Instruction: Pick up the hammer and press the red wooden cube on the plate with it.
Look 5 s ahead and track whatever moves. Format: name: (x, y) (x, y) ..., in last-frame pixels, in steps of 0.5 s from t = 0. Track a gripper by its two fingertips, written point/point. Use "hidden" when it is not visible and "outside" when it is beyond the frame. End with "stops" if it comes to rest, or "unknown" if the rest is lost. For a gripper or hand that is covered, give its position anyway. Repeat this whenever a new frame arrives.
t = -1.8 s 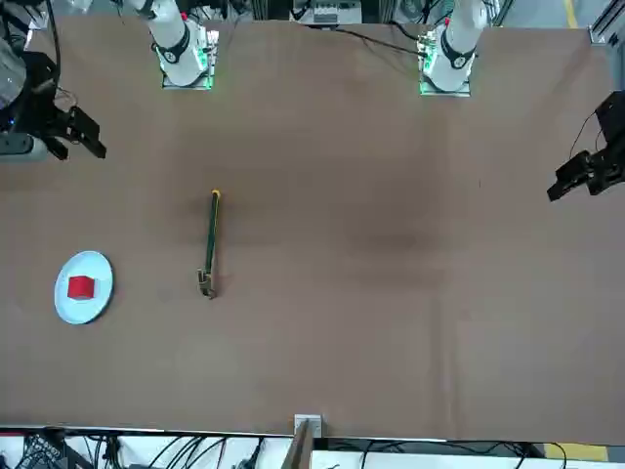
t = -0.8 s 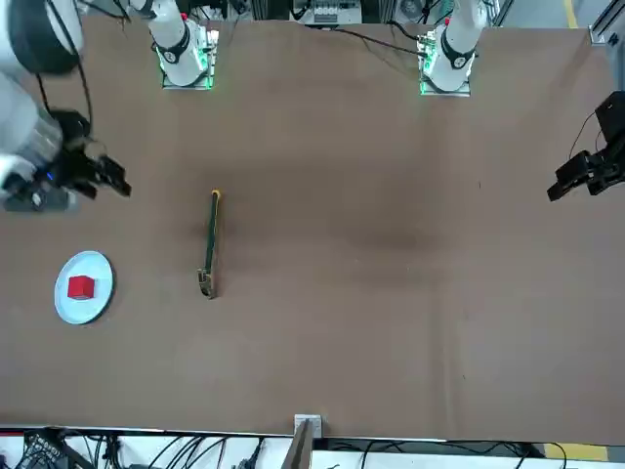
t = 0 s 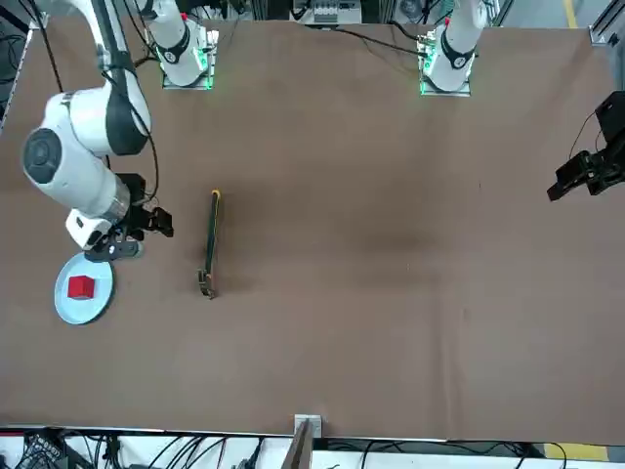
hammer with green and yellow handle: (210, 247) (210, 247) (210, 247) (210, 247) (210, 247) (210, 247) (209, 247) (200, 253) (147, 254) (94, 248) (71, 241)
left gripper: (172, 235)/(142, 239) (185, 240)/(157, 241) (204, 243)/(178, 242) (219, 248)/(195, 246) (218, 256)/(197, 253) (218, 263)/(198, 259) (215, 263)/(202, 261) (204, 269)/(193, 267) (151, 271)/(139, 269) (98, 265)/(86, 263) (76, 259)/(63, 256)

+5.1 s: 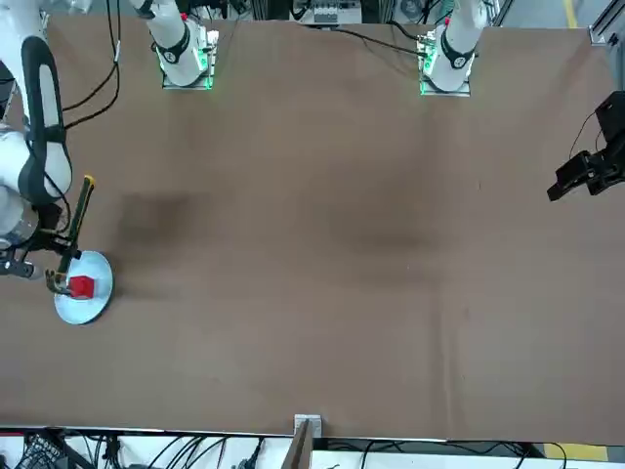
hammer with green and yellow handle: (72, 239) (78, 243) (73, 239) (76, 239) (70, 237) (73, 235) (73, 238) (119, 241) (175, 246) (199, 246) (213, 245)
left gripper: (77, 258)/(63, 255) (83, 261)/(70, 257) (78, 257)/(65, 254) (81, 256)/(68, 253) (76, 255)/(63, 252) (79, 253)/(66, 250) (79, 256)/(66, 253) (127, 260)/(113, 258) (182, 263)/(170, 262) (205, 262)/(194, 261) (219, 260)/(208, 259)

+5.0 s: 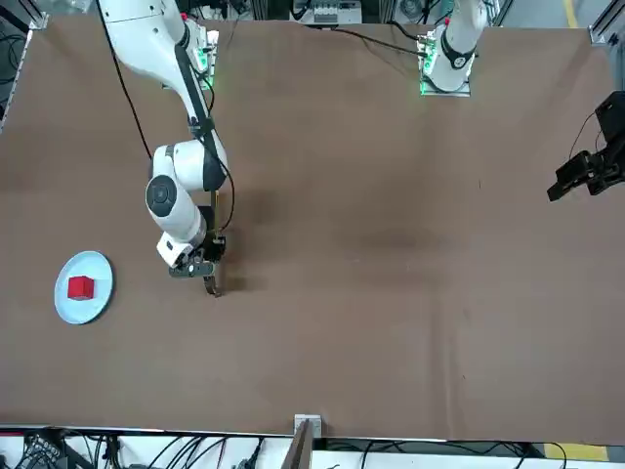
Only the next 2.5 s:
left gripper: (219, 260)/(208, 259) (223, 260)/(205, 259) (211, 258)/(187, 257) (176, 245)/(145, 245) (134, 216)/(98, 220) (100, 186)/(60, 190)

